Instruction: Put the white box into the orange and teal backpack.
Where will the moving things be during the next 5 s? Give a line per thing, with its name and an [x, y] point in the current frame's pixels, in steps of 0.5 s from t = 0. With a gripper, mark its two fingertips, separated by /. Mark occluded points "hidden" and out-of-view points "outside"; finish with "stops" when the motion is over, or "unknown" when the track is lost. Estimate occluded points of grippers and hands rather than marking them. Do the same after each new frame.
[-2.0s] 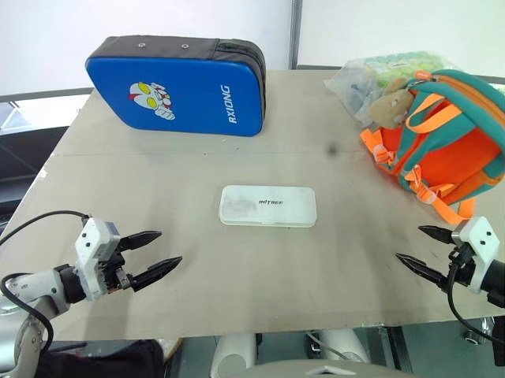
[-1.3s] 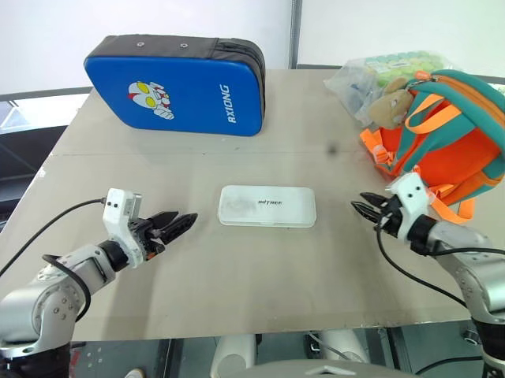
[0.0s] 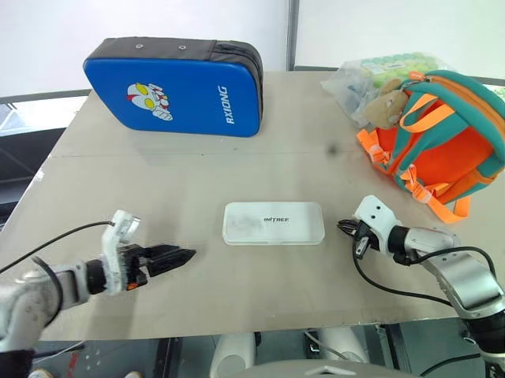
white flat box: [273, 223] [269, 218] [264, 213] [267, 201] [261, 197] [262, 198] [240, 151] [220, 104] [248, 129] [275, 133] [302, 137]
orange and teal backpack: [445, 139] [445, 139] [445, 139] [445, 139] [445, 139] [445, 135] [421, 137] [366, 163] [373, 165] [387, 171] [400, 177]
beige plush keychain: [390, 106] [390, 106] [390, 106] [390, 106] [390, 106] [389, 102] [359, 113] [303, 162] [312, 169] [322, 165] [332, 161]
left gripper: [196, 251]/[181, 248] [224, 234]/[213, 234] [252, 217]/[245, 220] [260, 205]/[252, 209] [254, 202]/[247, 206] [256, 203]/[249, 207] [235, 161]/[229, 166] [212, 120]/[206, 126] [237, 146]/[229, 148] [261, 150]/[255, 146] [285, 154]/[281, 144]
right gripper: [337, 225]/[339, 221] [324, 218]/[325, 214] [310, 211]/[312, 207] [378, 135]/[416, 134] [388, 161]/[425, 158] [378, 131]/[399, 128] [356, 142]/[367, 142] [330, 192]/[340, 191] [337, 187]/[346, 186] [344, 183]/[354, 182] [352, 179]/[361, 179]

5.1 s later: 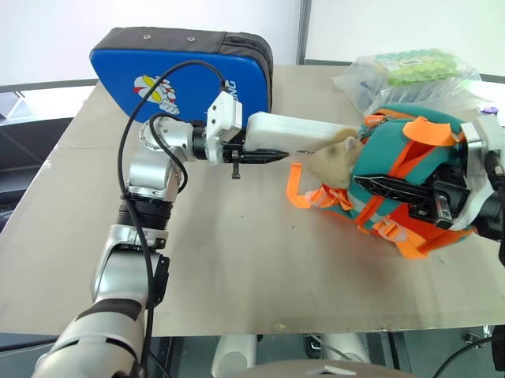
orange and teal backpack: [403, 178] [408, 190] [414, 196] [403, 193] [364, 188] [366, 188] [366, 189] [365, 191] [361, 187] [356, 183] [352, 180]
beige plush keychain: [334, 161] [331, 175] [329, 184] [311, 162] [286, 105] [326, 114] [336, 115] [340, 118] [291, 155] [250, 183] [246, 179]
left gripper: [290, 154]/[286, 143] [331, 169]/[328, 157] [378, 182]/[375, 170] [384, 192]/[382, 173] [313, 181]/[310, 157] [302, 136]/[293, 128] [329, 118]/[325, 116] [330, 125]/[325, 124] [279, 158]/[275, 158] [237, 183]/[234, 184] [234, 177]/[231, 178]
right gripper: [353, 178]/[363, 178] [351, 178]/[360, 179] [350, 172]/[360, 173] [348, 164]/[359, 166] [342, 175]/[352, 176] [340, 174]/[350, 175] [338, 176]/[348, 178] [336, 180]/[346, 182] [337, 168]/[347, 170] [338, 156]/[348, 158] [338, 145]/[348, 147]

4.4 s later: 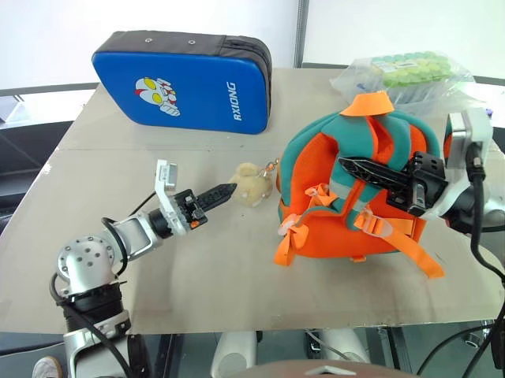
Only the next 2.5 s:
orange and teal backpack: [357, 183] [353, 181] [349, 178] [349, 171] [346, 163] [341, 162]
beige plush keychain: [251, 184] [247, 180] [243, 175] [249, 180] [257, 175] [256, 165]
left gripper: [238, 184]/[234, 186] [234, 178]/[231, 179] [231, 172]/[228, 172] [232, 189]/[222, 183] [224, 222]/[202, 207] [209, 246]/[185, 229]
right gripper: [338, 158]/[348, 161] [338, 147]/[348, 149] [338, 136]/[347, 138] [348, 162]/[363, 148] [388, 216]/[414, 183] [432, 243]/[461, 215]

